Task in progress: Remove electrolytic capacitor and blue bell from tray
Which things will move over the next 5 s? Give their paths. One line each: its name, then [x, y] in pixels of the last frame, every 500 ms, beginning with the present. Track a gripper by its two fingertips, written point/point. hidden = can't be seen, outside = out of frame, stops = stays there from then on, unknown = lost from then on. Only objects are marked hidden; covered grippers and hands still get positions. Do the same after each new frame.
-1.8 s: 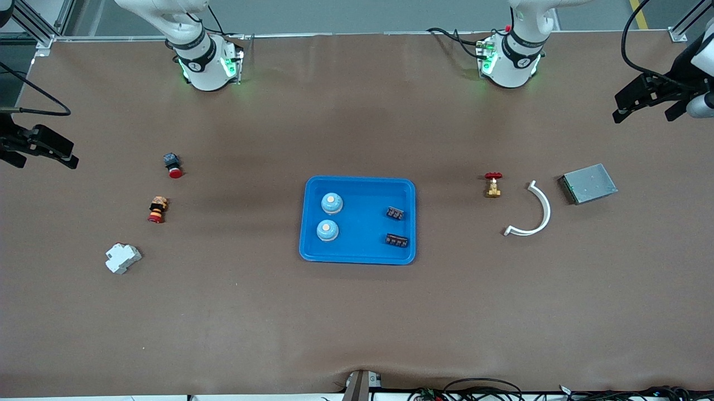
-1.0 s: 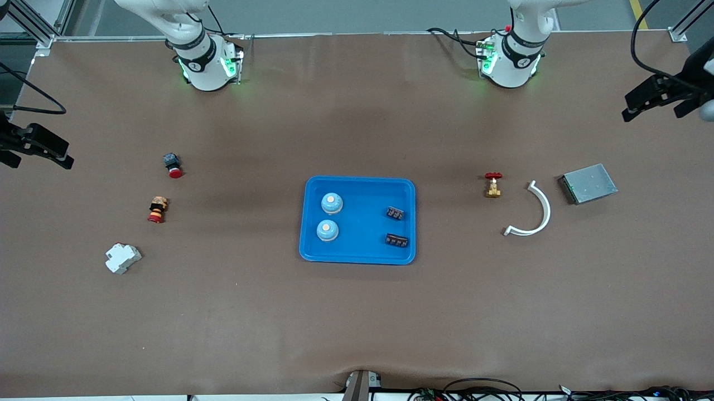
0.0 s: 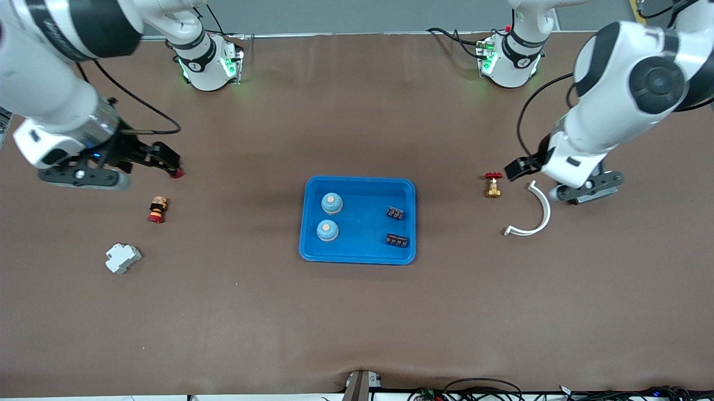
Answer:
short black electrolytic capacitor: [395, 213] [395, 213] [395, 213] [395, 213] [395, 213] hidden hidden hidden hidden hidden [518, 206]
robot's left gripper: [513, 178]/[548, 168] [460, 199]/[489, 183] [420, 211]/[441, 188] [398, 216]/[409, 194] [388, 219]/[394, 200] [391, 219]/[396, 202] [394, 218]/[397, 209] [420, 229]/[424, 218] [490, 220]/[496, 209] [527, 206]/[533, 197] [516, 204]/[522, 196]
robot's right gripper: [131, 169]/[173, 172] [204, 166]/[240, 174] [258, 163]/[289, 173] [291, 176]/[318, 188] [311, 188]/[337, 200] [314, 199]/[340, 210] [316, 202]/[341, 213] [319, 200]/[344, 211] [325, 205]/[342, 212] [329, 206]/[346, 213] [322, 199]/[341, 208]

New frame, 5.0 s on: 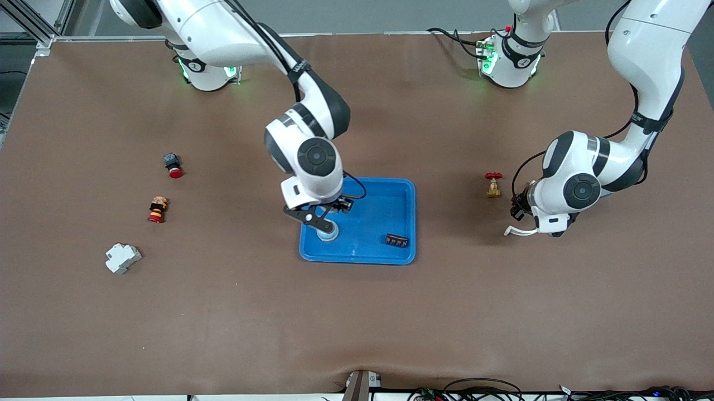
blue bell: hidden [257, 217] [214, 226] [189, 230] [178, 229] [185, 232] stops
long black electrolytic capacitor: [397, 241] [397, 241] [397, 241] [397, 241] [397, 241] [397, 241] [397, 241] [397, 241] [437, 241] [486, 241] [526, 242]
robot's left gripper: [515, 204]/[522, 196] [516, 210]/[527, 197] [509, 231]/[525, 206] [447, 238]/[458, 209] [407, 249]/[412, 220] [396, 246]/[400, 223] [392, 244]/[396, 228] [394, 242]/[395, 233] [412, 250]/[414, 240] [475, 246]/[480, 235] [530, 243]/[536, 235]
robot's right gripper: [318, 200]/[337, 208] [244, 224]/[267, 225] [192, 239]/[214, 235] [168, 237]/[188, 230] [165, 235]/[184, 229] [175, 240]/[193, 234] [166, 244]/[194, 233] [180, 245]/[210, 239] [261, 224]/[291, 229] [297, 222]/[325, 231] [310, 228]/[337, 238]

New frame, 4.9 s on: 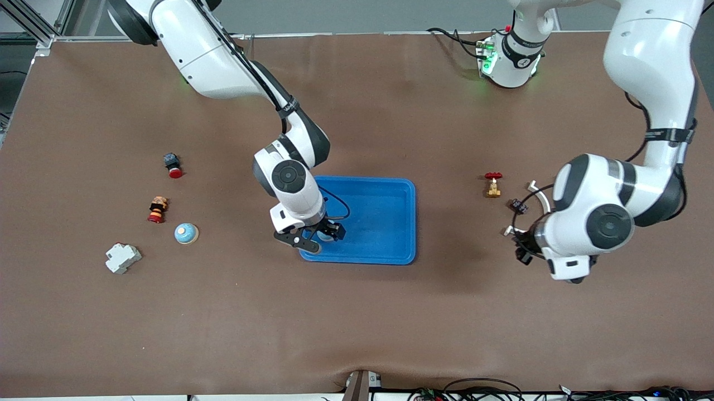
blue bell: [327, 231] [327, 231] [327, 231] [327, 231] hidden [244, 261] [203, 271] [179, 266] stops
long black electrolytic capacitor: [524, 242] [533, 243] [542, 244] stops
robot's left gripper: [519, 245]/[525, 236] [548, 245]/[554, 237] [548, 249]/[554, 242] [541, 251]/[556, 236] [544, 261]/[564, 240] [560, 257]/[585, 233] [579, 225]/[614, 204] [623, 208]/[667, 198] [634, 167]/[679, 158] [632, 152]/[677, 143] [635, 151]/[680, 142]
robot's right gripper: [309, 229]/[336, 238] [313, 228]/[339, 237] [314, 230]/[340, 238] [326, 229]/[344, 237] [298, 235]/[319, 238] [230, 268]/[251, 262] [187, 283]/[207, 273] [170, 279]/[189, 269] [172, 274]/[190, 264] [166, 279]/[193, 263] [163, 267]/[192, 254]

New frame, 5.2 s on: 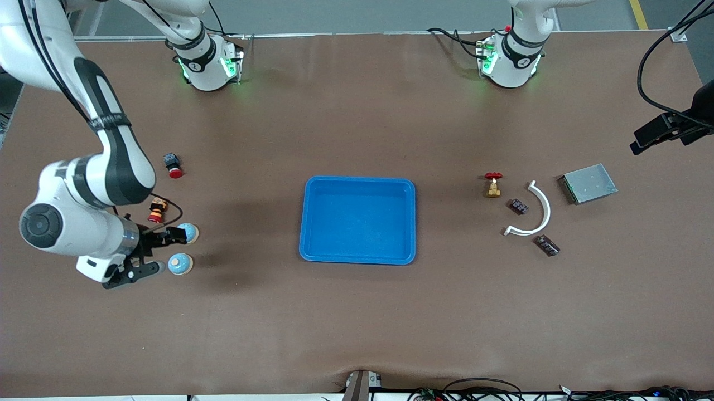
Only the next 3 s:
robot's left gripper: [634, 152]/[679, 143] [629, 154]/[674, 146] [624, 154]/[670, 146] [618, 146]/[668, 142] [621, 143]/[672, 140] [620, 141]/[670, 138] [616, 138]/[663, 137]
robot's right gripper: [153, 253]/[184, 242] [125, 200]/[164, 194] [100, 169]/[146, 168] [32, 158]/[80, 161] [17, 143]/[66, 145] [15, 159]/[64, 161] [19, 155]/[68, 157]

